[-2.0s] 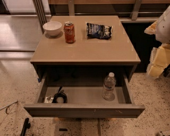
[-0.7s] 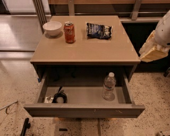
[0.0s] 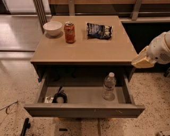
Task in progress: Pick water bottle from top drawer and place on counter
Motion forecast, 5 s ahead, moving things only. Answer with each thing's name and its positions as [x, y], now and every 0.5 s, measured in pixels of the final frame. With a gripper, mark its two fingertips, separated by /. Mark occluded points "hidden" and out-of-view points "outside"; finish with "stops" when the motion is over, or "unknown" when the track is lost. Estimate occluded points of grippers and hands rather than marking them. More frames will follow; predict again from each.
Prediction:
robot gripper with yellow fingers: [132, 64]/[132, 61] [127, 69]/[127, 66] [124, 73]/[125, 70] [123, 76]/[124, 73] [121, 80]/[123, 74] [119, 85]/[122, 74] [116, 88]/[120, 74] [115, 91]/[120, 72] [113, 92]/[118, 71] [110, 92]/[116, 72] [107, 92]/[113, 71]

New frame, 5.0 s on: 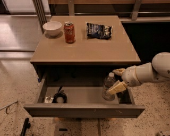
clear plastic water bottle: [109, 86] [109, 86] [109, 86] [109, 88] [108, 88] [107, 86] [102, 80] [96, 69] [95, 66] [101, 51] [104, 43]
robot gripper with yellow fingers: [107, 92]/[113, 71] [104, 92]/[110, 71] [102, 92]/[108, 71] [102, 88]/[105, 75] [101, 86]/[104, 77] [100, 84]/[103, 75] [95, 78]/[99, 70] [88, 67]/[92, 58] [86, 62]/[91, 54] [92, 47]/[97, 38] [95, 40]/[99, 31]

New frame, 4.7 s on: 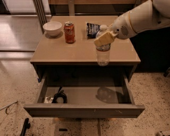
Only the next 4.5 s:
clear plastic water bottle: [103, 46] [104, 42] [105, 38] [105, 35] [103, 34] [103, 34] [103, 36] [104, 37] stops
robot gripper with yellow fingers: [94, 42]/[99, 33] [95, 38]/[99, 30] [96, 34]/[100, 27] [96, 30]/[100, 24] [96, 28]/[100, 22] [95, 27]/[100, 22] [96, 29]/[100, 24] [96, 31]/[100, 25] [96, 32]/[100, 26] [96, 32]/[100, 27]

